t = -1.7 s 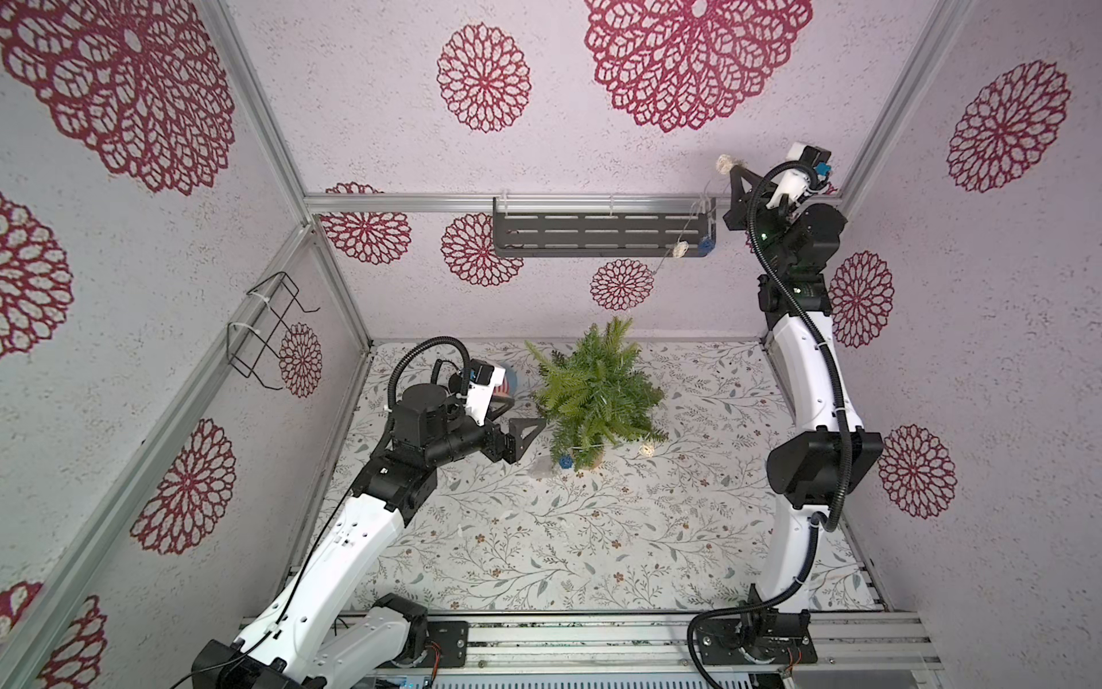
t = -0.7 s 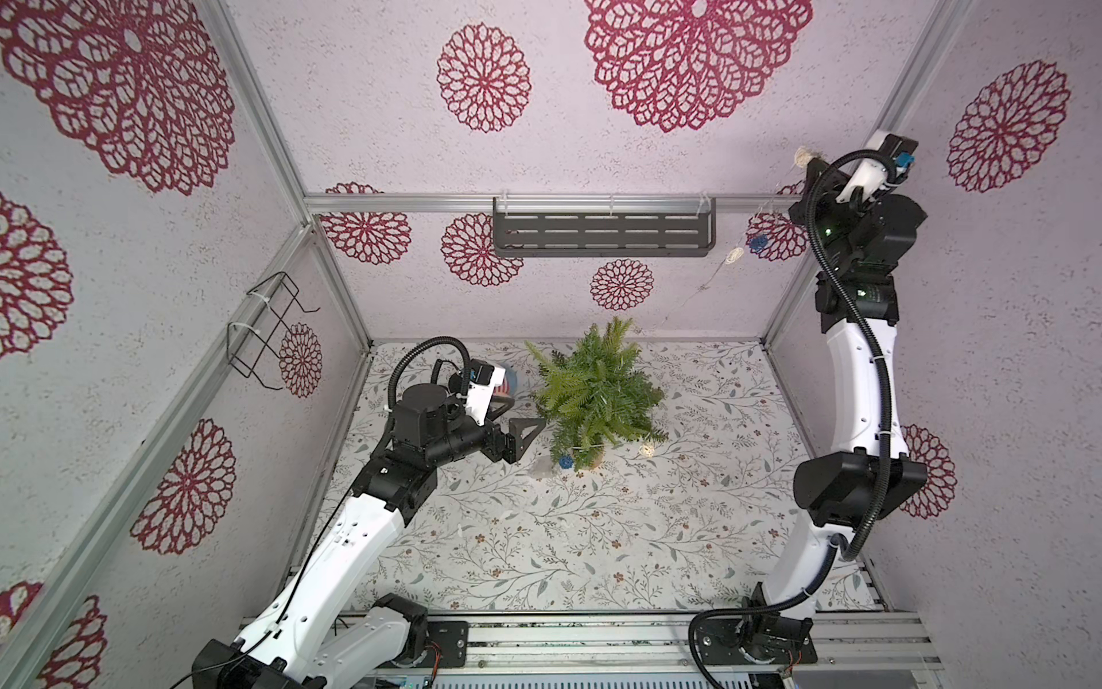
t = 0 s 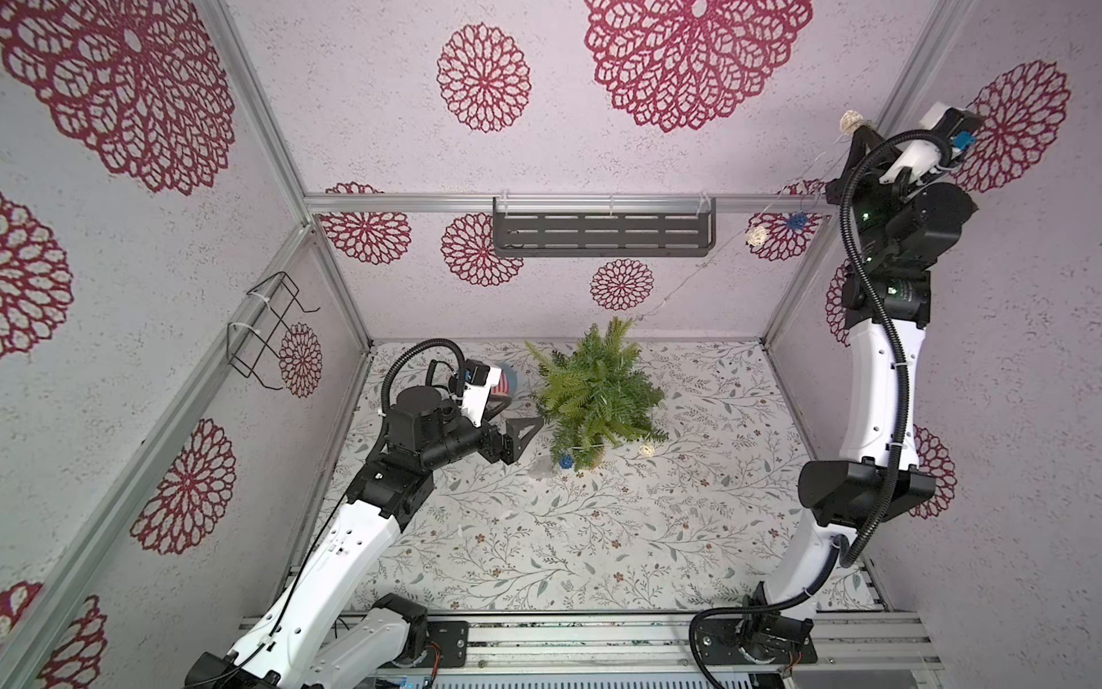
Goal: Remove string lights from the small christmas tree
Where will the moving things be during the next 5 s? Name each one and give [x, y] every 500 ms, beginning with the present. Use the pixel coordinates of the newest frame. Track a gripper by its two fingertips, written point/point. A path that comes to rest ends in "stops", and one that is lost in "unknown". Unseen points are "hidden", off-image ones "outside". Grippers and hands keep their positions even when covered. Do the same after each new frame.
string lights with blue and cream balls: [668, 307] [656, 373] [647, 405] [645, 407] [647, 400] [659, 331] [665, 301] [670, 301] [677, 304] [684, 306] [692, 313]
robot's left gripper: [511, 401]/[543, 423] [511, 403]/[542, 424] [513, 406]/[545, 425] [516, 400]/[548, 416] [518, 354]/[551, 369] [548, 281]/[583, 305] [561, 285]/[594, 308] [554, 298]/[589, 319] [530, 307]/[567, 327] [525, 328]/[561, 344] [511, 330]/[547, 344]
robot's right gripper: [863, 129]/[864, 129] [795, 271]/[797, 272] [762, 343]/[763, 343] [754, 363]/[755, 364] [762, 318]/[763, 319] [795, 163]/[796, 164] [843, 112]/[844, 113] [860, 108]/[862, 108] [895, 109]/[896, 109] [912, 126]/[914, 126] [928, 159]/[930, 160]

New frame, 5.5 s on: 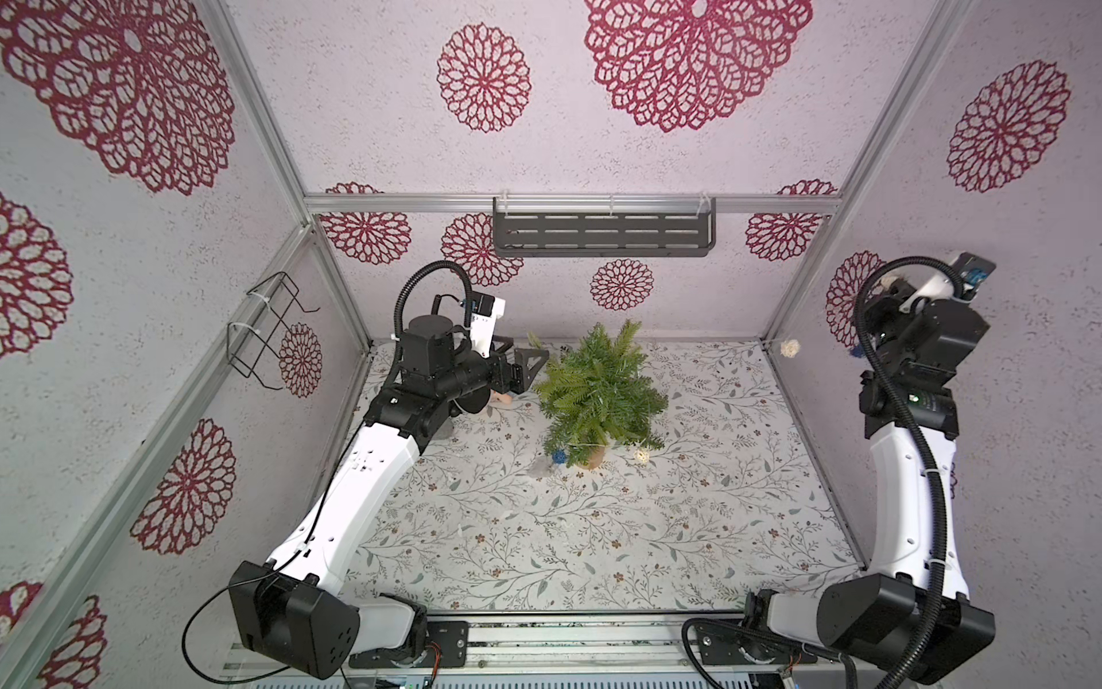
string lights with blue and cream balls: [689, 389] [661, 434] stops
robot's right gripper: [897, 282]/[898, 283] [797, 395]/[799, 395] [774, 372]/[799, 389] [676, 377]/[693, 380] [647, 378]/[658, 376] [638, 395]/[649, 395] [627, 385]/[638, 384] [625, 386]/[629, 386] [652, 392]/[663, 391] [628, 402]/[640, 394] [625, 393]/[634, 388]

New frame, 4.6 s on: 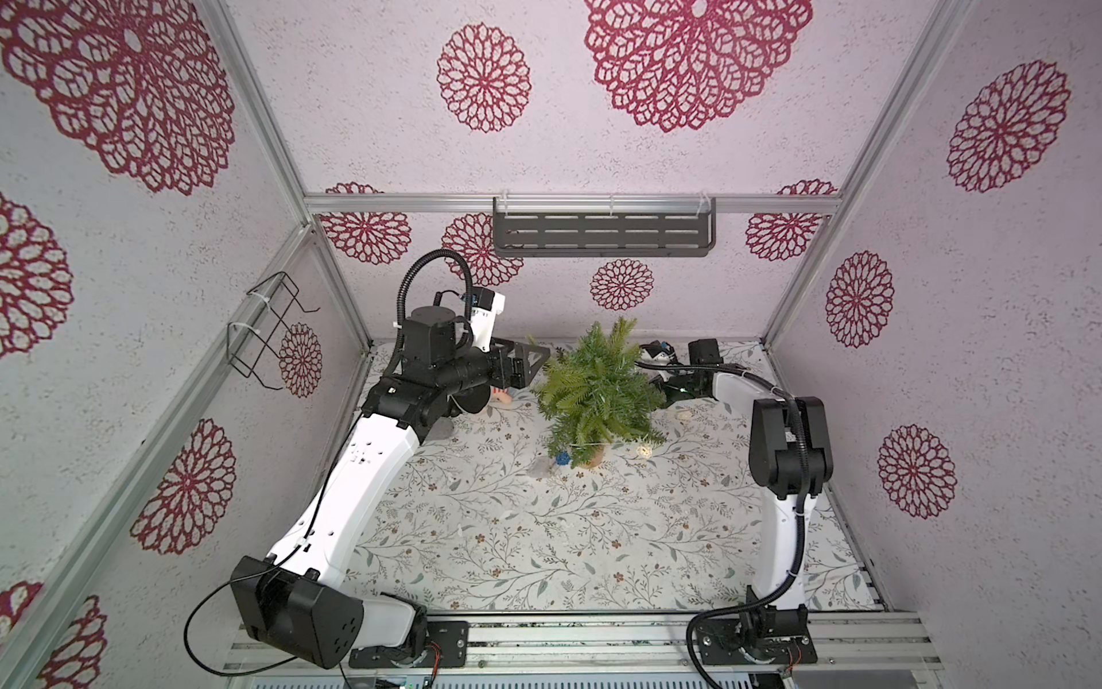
string lights with blue and cream balls: [654, 431] [654, 431] [655, 428] [657, 416] [652, 403] [647, 390] [646, 385] [653, 383] [649, 372] [641, 365] [641, 365]
robot's right gripper: [627, 398]/[639, 391] [626, 392]/[632, 389] [644, 389]/[644, 389] [665, 347]/[666, 347] [683, 285]/[684, 285] [694, 254]/[695, 254] [700, 275]/[701, 275] [723, 269]/[724, 269] [699, 245]/[700, 245] [680, 234]/[681, 234] [674, 232]/[675, 231]

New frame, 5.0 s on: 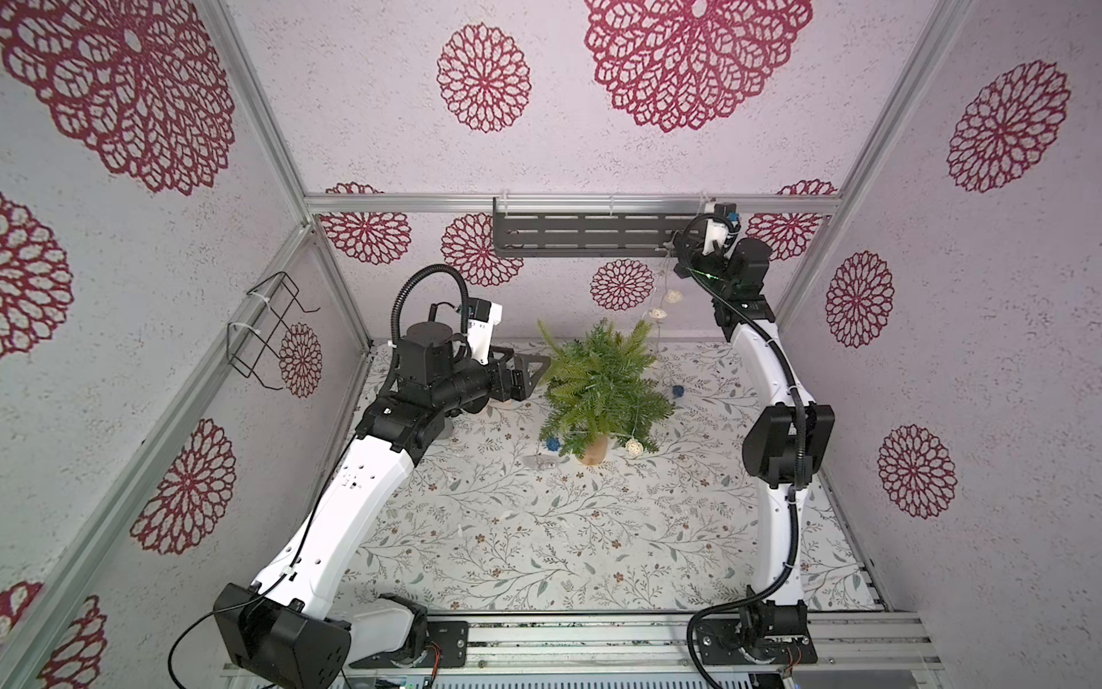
string lights with blue and cream balls: [641, 365] [644, 363] [650, 363] [658, 365] [665, 378] [680, 396] [675, 451] [666, 465] [666, 467] [664, 479] [661, 484]
robot's left gripper: [514, 353]/[549, 362] [514, 354]/[549, 363] [515, 356]/[550, 365] [514, 360]/[548, 370] [498, 390]/[532, 391] [517, 436]/[552, 434] [537, 458]/[570, 460] [560, 473]/[593, 473] [577, 468]/[604, 464] [568, 462]/[597, 456] [566, 469]/[598, 464]
robot's right gripper: [674, 232]/[675, 231] [687, 222]/[688, 221] [727, 211]/[728, 211] [730, 222]/[732, 222] [741, 229]/[743, 229] [775, 261]/[777, 260] [771, 343]/[773, 343] [762, 372]/[764, 371] [768, 383]/[769, 383] [756, 438]/[762, 441] [690, 449]/[715, 452]

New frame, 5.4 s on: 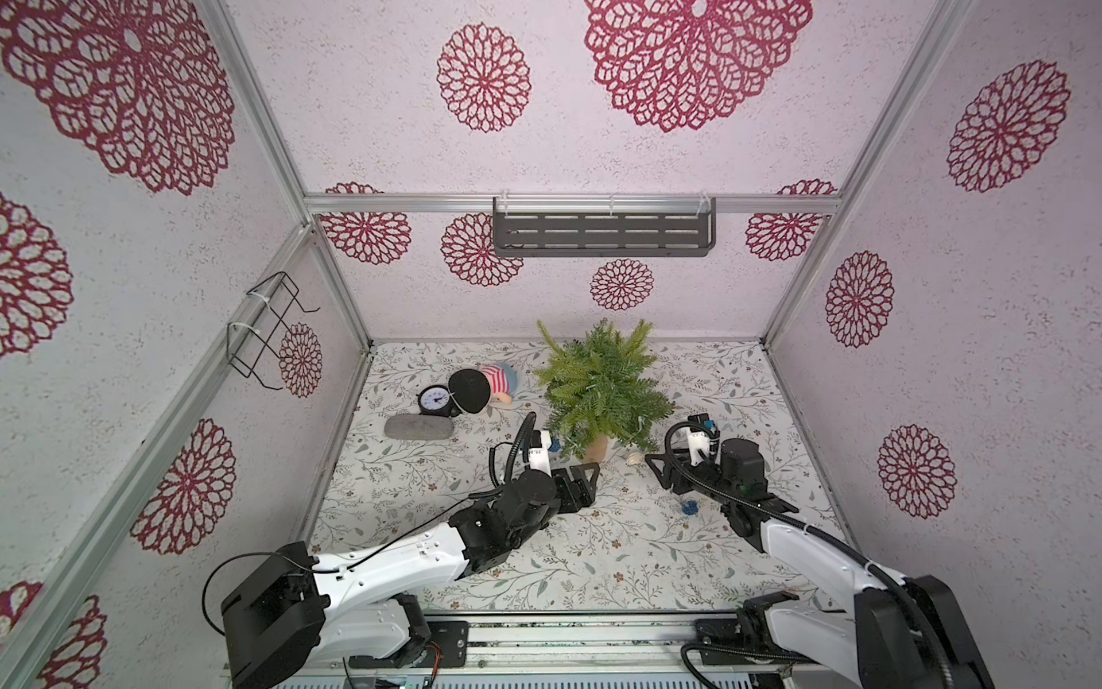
string lights with blue and cream balls: [658, 486] [656, 486] [657, 483] [656, 484] [650, 489] [645, 487] [637, 476] [630, 466] [624, 460] [614, 461] [612, 469]
robot's left gripper: [565, 471]/[596, 466] [563, 472]/[595, 466] [564, 472]/[596, 466] [572, 467]/[601, 459] [583, 459]/[606, 449] [590, 438]/[595, 436] [564, 421]/[568, 420] [524, 384]/[529, 383] [519, 354]/[523, 354] [490, 380]/[492, 379] [483, 387]/[485, 387]
robot's right gripper: [646, 459]/[665, 454] [645, 445]/[649, 443] [664, 439]/[665, 438] [660, 431]/[661, 430] [654, 450]/[655, 449] [657, 455]/[657, 454] [651, 446]/[652, 445] [632, 445]/[633, 444] [626, 442]/[626, 441] [613, 445]/[614, 444] [606, 439]/[607, 438]

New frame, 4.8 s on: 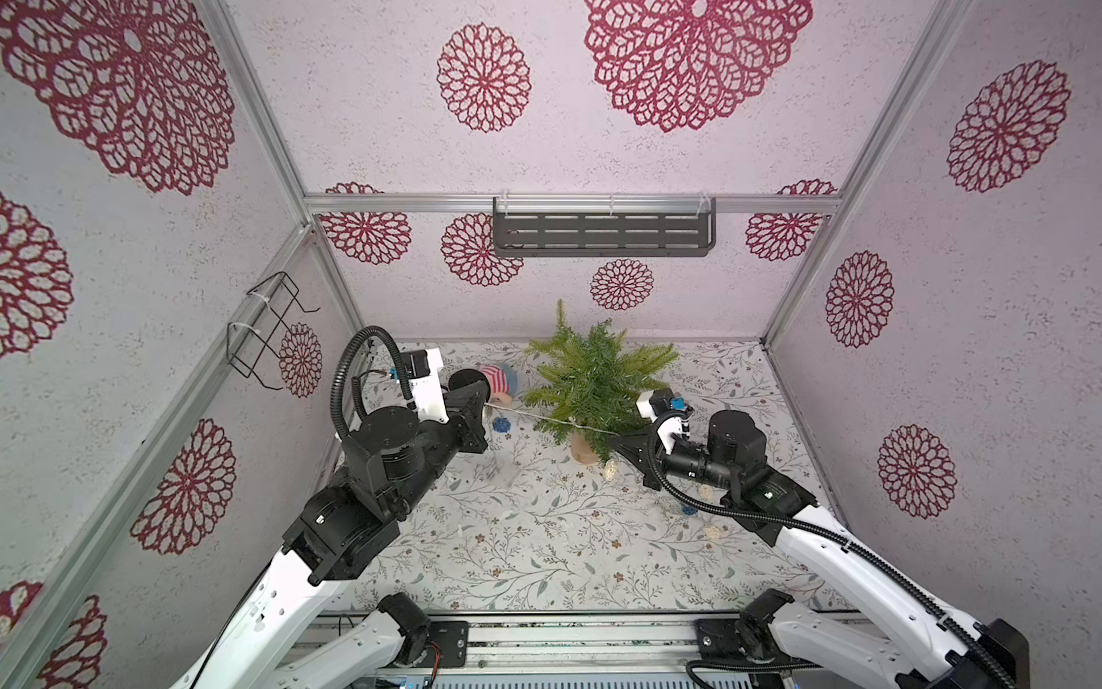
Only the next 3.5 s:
string lights with blue and cream balls: [608, 462] [618, 479] [649, 510] [645, 506] stops
robot's left gripper: [482, 385]/[484, 385] [519, 417]/[521, 417] [578, 470]/[585, 473] [546, 461]/[587, 469] [409, 427]/[453, 408] [390, 424]/[433, 414] [388, 436]/[432, 425] [378, 431]/[420, 420]
robot's right gripper: [607, 442]/[607, 441] [622, 441]/[623, 440] [668, 476]/[670, 476] [677, 471]/[725, 476] [720, 447]/[766, 460] [721, 442]/[766, 452] stops

